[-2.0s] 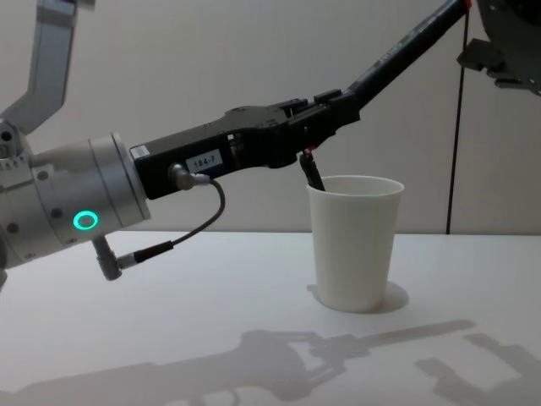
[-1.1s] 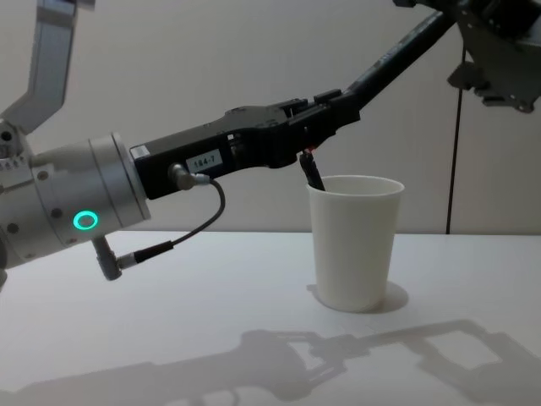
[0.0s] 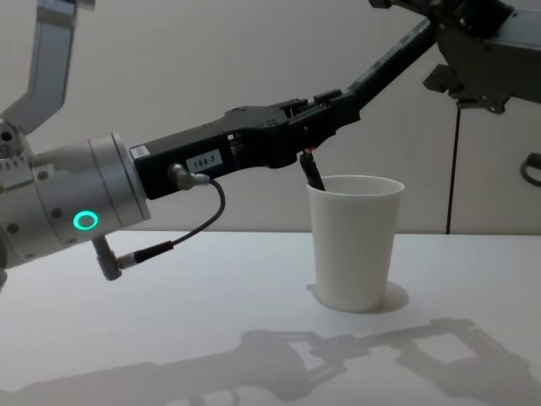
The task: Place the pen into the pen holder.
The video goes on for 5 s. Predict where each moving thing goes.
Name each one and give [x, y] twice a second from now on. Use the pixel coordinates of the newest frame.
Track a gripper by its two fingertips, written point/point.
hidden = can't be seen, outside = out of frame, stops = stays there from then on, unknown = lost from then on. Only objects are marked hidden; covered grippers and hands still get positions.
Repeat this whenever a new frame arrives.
black marker with red ends: [391, 74] [391, 74] [390, 73] [386, 71] [383, 72] [381, 72] [385, 64] [410, 50] [426, 46] [413, 52] [398, 68]
left gripper: [351, 108]/[334, 99] [351, 108]/[334, 99] [351, 108]/[334, 99] [351, 108]/[334, 99] [357, 109]/[331, 100] [368, 110]/[323, 100] [372, 113]/[317, 100] stops
right gripper: [434, 79]/[378, 1] [430, 75]/[377, 1] [421, 64]/[383, 10] [412, 47]/[396, 26] [412, 47]/[396, 27] [410, 46]/[395, 25] [414, 35]/[398, 15] [439, 13]/[423, 3] [454, 4]/[438, 1] [435, 10]/[418, 3] [415, 28]/[398, 20]

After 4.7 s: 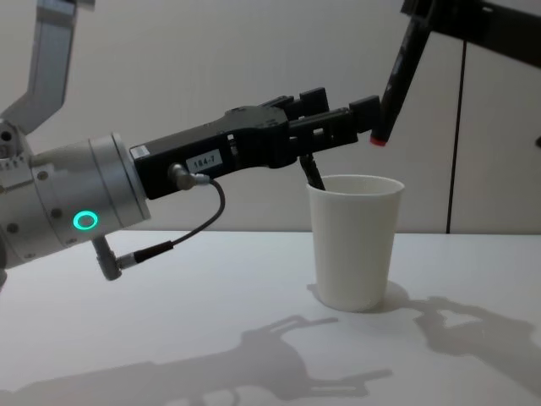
black marker with red ends: [407, 54] [392, 77] [376, 100] [365, 131] [360, 176] [356, 221] stops
left gripper: [372, 113]/[317, 100] [372, 113]/[317, 100] [372, 113]/[317, 100] [372, 113]/[317, 100] [372, 113]/[317, 100] [372, 113]/[317, 100] [372, 113]/[317, 100] [367, 127]/[310, 114] [355, 147]/[294, 132] [331, 172]/[263, 152] [300, 185]/[229, 161]
right gripper: [427, 12]/[410, 4] [406, 39]/[390, 31] [386, 67]/[370, 58] [368, 78]/[368, 70] [353, 62]/[392, 58] [338, 47]/[417, 46] [375, 0]/[457, 0] [411, 61]/[493, 59] [448, 136]/[525, 132] [470, 192]/[539, 189] [471, 193]/[539, 189]

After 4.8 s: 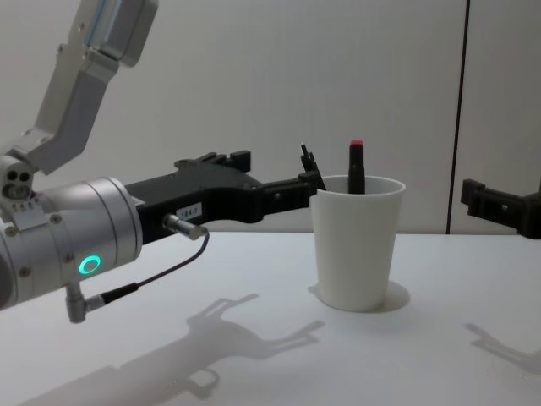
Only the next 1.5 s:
left gripper: [313, 183]/[243, 161] [280, 188]/[208, 162] [247, 193]/[173, 164] [240, 195]/[166, 164]

